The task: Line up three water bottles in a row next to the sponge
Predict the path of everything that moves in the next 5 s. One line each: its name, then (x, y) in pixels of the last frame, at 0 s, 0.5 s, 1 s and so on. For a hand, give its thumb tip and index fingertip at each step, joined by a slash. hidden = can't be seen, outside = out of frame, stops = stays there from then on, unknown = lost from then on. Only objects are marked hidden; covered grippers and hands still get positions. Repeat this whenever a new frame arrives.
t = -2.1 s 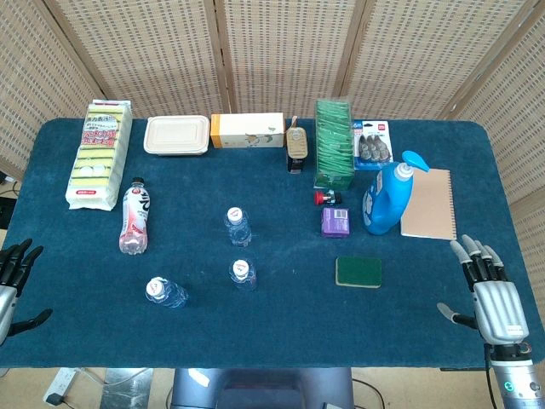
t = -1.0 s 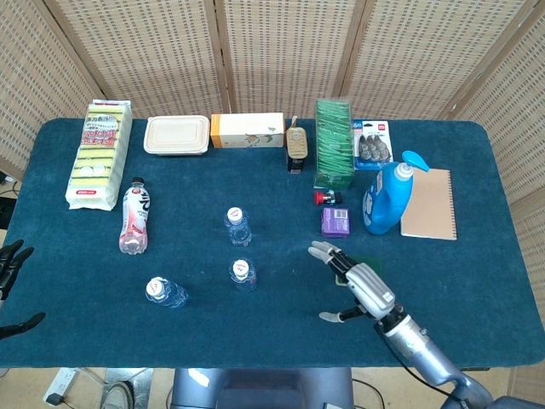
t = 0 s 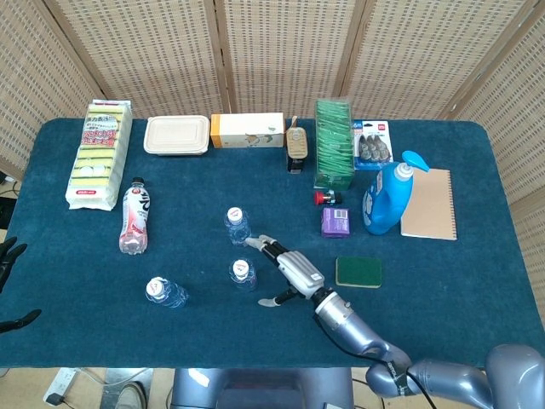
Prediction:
clear water bottle with white cap: (244, 274) (246, 275) (255, 278) (298, 256) (322, 256) (325, 261) (321, 267) stops
left robot hand: (40, 311)/(26, 245) (41, 311)/(27, 245) (41, 312)/(26, 245) (43, 317)/(31, 251) (48, 317)/(38, 251) (48, 316)/(39, 250) (47, 317)/(37, 251) (49, 316)/(38, 249) (71, 320)/(72, 252) (120, 319)/(123, 253) (163, 314)/(169, 257)
right robot hand: (259, 302)/(245, 240) (247, 298)/(235, 249) (251, 291)/(248, 262) (293, 268)/(293, 239) (318, 268)/(318, 239) (321, 273)/(321, 239) (336, 283)/(333, 229) (385, 298)/(390, 232) (421, 314)/(436, 247) (429, 317)/(448, 251) (432, 317)/(453, 250)

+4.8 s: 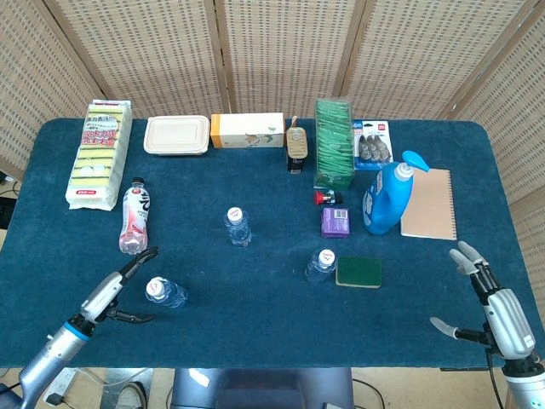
clear water bottle with white cap: (167, 293) (167, 293) (176, 290) (210, 273) (251, 262) (277, 259) (284, 263) (281, 267) stops
left robot hand: (154, 317)/(158, 252) (176, 310)/(186, 265) (191, 299)/(196, 280) (226, 281)/(228, 267) (266, 272)/(267, 257) (289, 271)/(293, 255) (296, 275)/(305, 250) (295, 278)/(304, 228) (288, 283)/(297, 220) (249, 258)/(253, 186) (217, 237)/(217, 172)
right robot hand: (431, 319)/(450, 251) (433, 315)/(456, 248) (435, 314)/(458, 247) (437, 313)/(461, 245) (437, 312)/(460, 243) (435, 310)/(457, 242) (435, 310)/(456, 242) (440, 306)/(463, 240) (445, 305)/(469, 240) (445, 306)/(468, 242) (440, 309)/(460, 243)

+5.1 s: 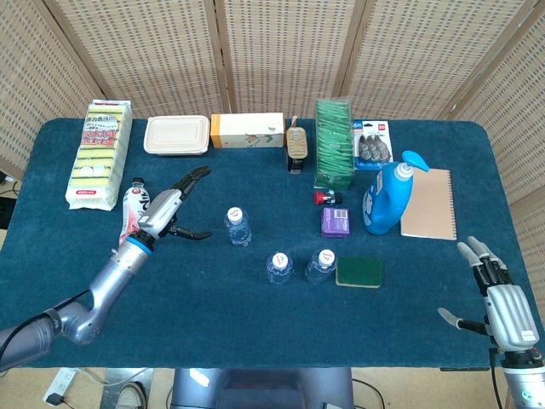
clear water bottle with white cap: (238, 227) (238, 227) (239, 227) (239, 228) (218, 251) (225, 264) (232, 272) (232, 273) (232, 268) stops
left robot hand: (211, 233)/(210, 170) (231, 246)/(233, 188) (247, 239)/(250, 193) (247, 237)/(244, 209) (226, 259)/(231, 239) (233, 273)/(239, 254) (238, 284)/(245, 262) (238, 287)/(254, 249) (238, 283)/(250, 236) (234, 292)/(248, 236) (211, 290)/(222, 229)

